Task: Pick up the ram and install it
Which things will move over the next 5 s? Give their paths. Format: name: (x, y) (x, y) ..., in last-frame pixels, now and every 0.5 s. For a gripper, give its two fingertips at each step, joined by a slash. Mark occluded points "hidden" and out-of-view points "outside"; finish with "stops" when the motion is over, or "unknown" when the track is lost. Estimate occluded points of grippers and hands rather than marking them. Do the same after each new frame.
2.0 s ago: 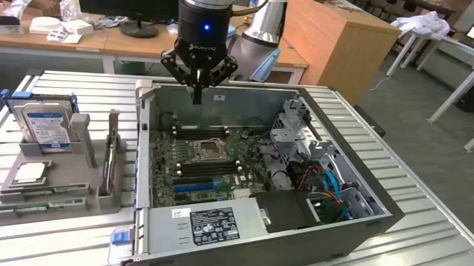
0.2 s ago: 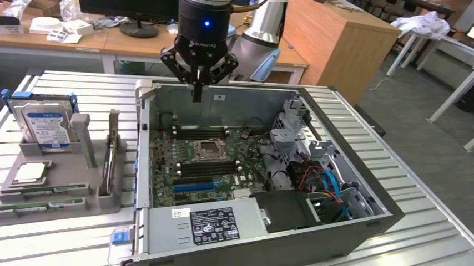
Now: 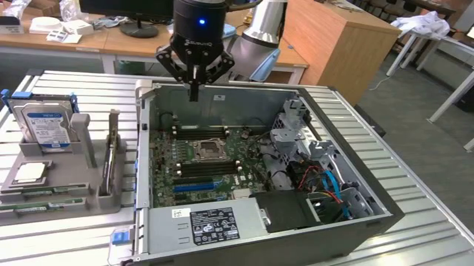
robot gripper: (192, 100)/(196, 100) (179, 100)/(184, 100) (166, 100)/(170, 100) (153, 100)/(157, 100) (140, 100)/(145, 100) (126, 101)/(131, 101) (112, 101)/(117, 101) (97, 102)/(102, 102) (78, 102)/(87, 102) (57, 102)/(71, 102) (36, 103)/(55, 103)

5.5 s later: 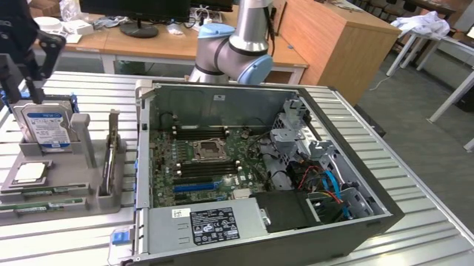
robot gripper: (16, 103)/(39, 103) (15, 103)/(39, 103) (15, 103)/(39, 102) (14, 103)/(39, 102) (14, 103)/(39, 102) (14, 104)/(39, 102) (15, 106)/(40, 103) (17, 109)/(42, 105) (19, 112)/(44, 107) (21, 114)/(46, 108) (23, 117)/(47, 110)

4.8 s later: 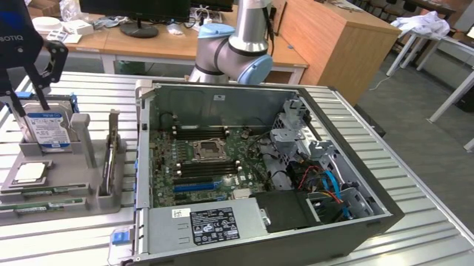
robot gripper: (22, 116)/(47, 109) (25, 119)/(48, 111) (27, 122)/(48, 114) (29, 124)/(49, 116) (31, 127)/(50, 118) (33, 130)/(50, 120) (34, 132)/(50, 121) (35, 134)/(50, 123) (37, 136)/(50, 125) (38, 138)/(49, 127) (39, 140)/(48, 128)

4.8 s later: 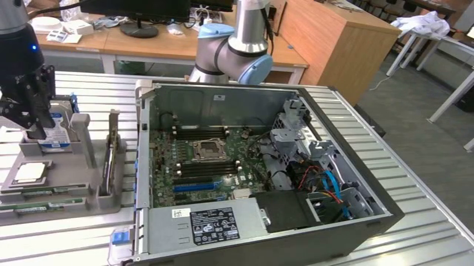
robot gripper: (39, 139)/(49, 128) (39, 141)/(48, 129) (39, 143)/(47, 131) (39, 146)/(45, 133) (35, 156)/(41, 143) (30, 170)/(38, 156) (31, 175)/(38, 161) (33, 179)/(40, 164) (34, 183)/(41, 168) (36, 186)/(43, 171) (38, 189)/(44, 174)

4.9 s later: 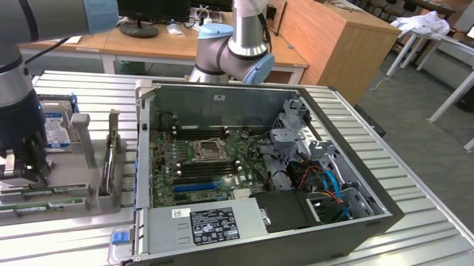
robot gripper: (38, 188)/(44, 174) (39, 192)/(44, 178) (40, 197)/(44, 182) (40, 199)/(45, 184) (40, 201)/(45, 187) (41, 204)/(46, 189) (41, 206)/(46, 192) (41, 209)/(46, 194) (41, 211)/(46, 196) (39, 214)/(44, 198) (38, 215)/(44, 199)

